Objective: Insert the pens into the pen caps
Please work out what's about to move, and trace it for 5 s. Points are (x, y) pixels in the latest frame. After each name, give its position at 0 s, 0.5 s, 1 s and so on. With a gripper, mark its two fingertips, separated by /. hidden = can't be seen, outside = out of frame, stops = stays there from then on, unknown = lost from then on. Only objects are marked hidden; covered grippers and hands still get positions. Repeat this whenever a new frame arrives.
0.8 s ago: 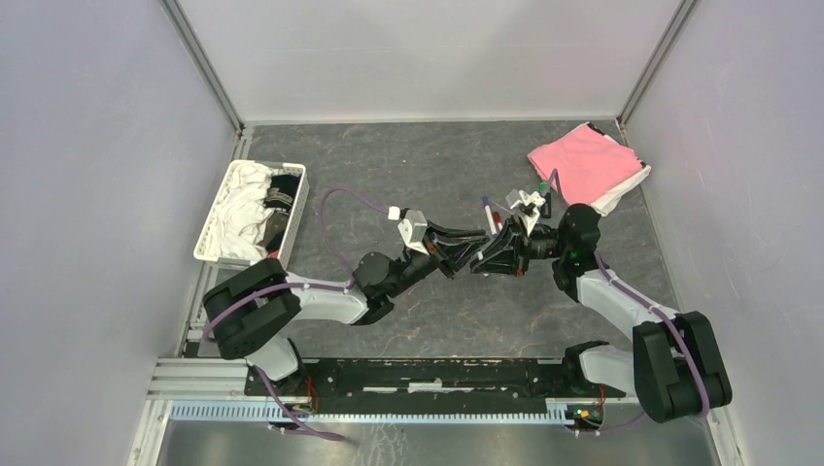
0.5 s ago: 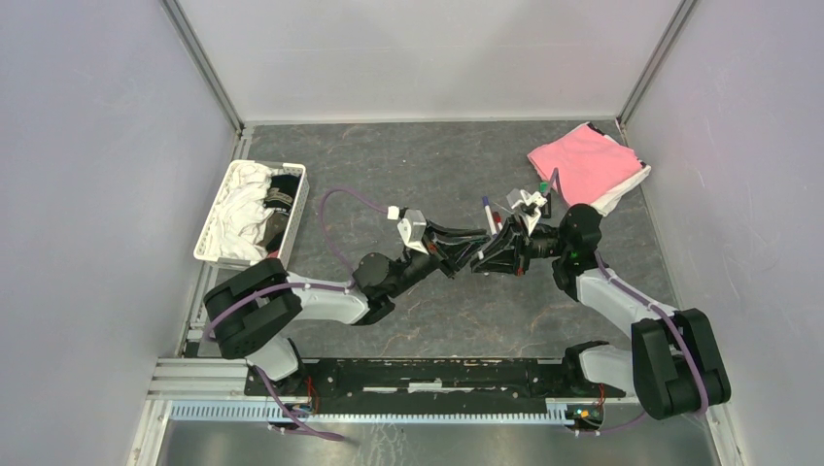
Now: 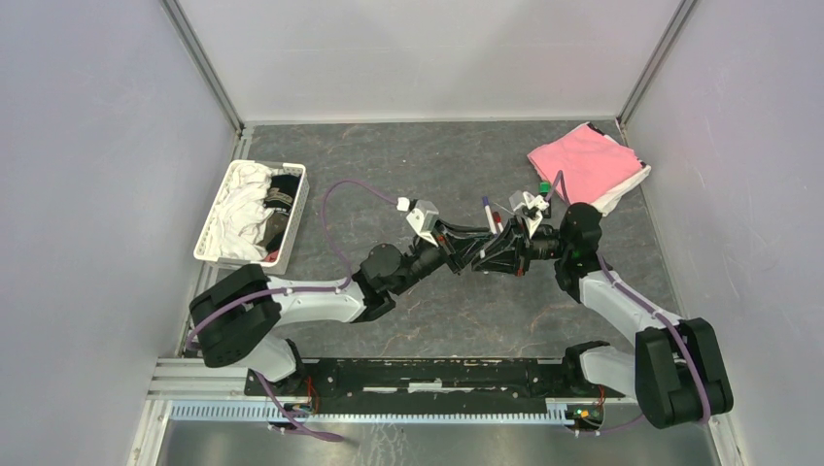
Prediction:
white marker with black cap: (482, 254) (483, 250) (479, 245) (484, 230) (502, 213) (512, 216) (515, 233) stops
robot's left gripper: (492, 237)/(493, 238) (493, 236)/(494, 237) (487, 232)/(488, 233) (473, 240)/(489, 253) (437, 239)/(463, 257) (419, 234)/(447, 246) (410, 233)/(439, 242) (377, 189)/(405, 192) (313, 128)/(340, 121) (293, 125)/(325, 124) (297, 130)/(329, 130)
robot's right gripper: (472, 261)/(472, 261) (474, 258)/(474, 257) (469, 257)/(469, 257) (469, 243)/(469, 243) (490, 224)/(491, 222) (515, 228)/(517, 227) (515, 235)/(522, 232) (536, 200)/(566, 179) (580, 122)/(627, 93) (575, 123)/(622, 96) (569, 131)/(614, 103)

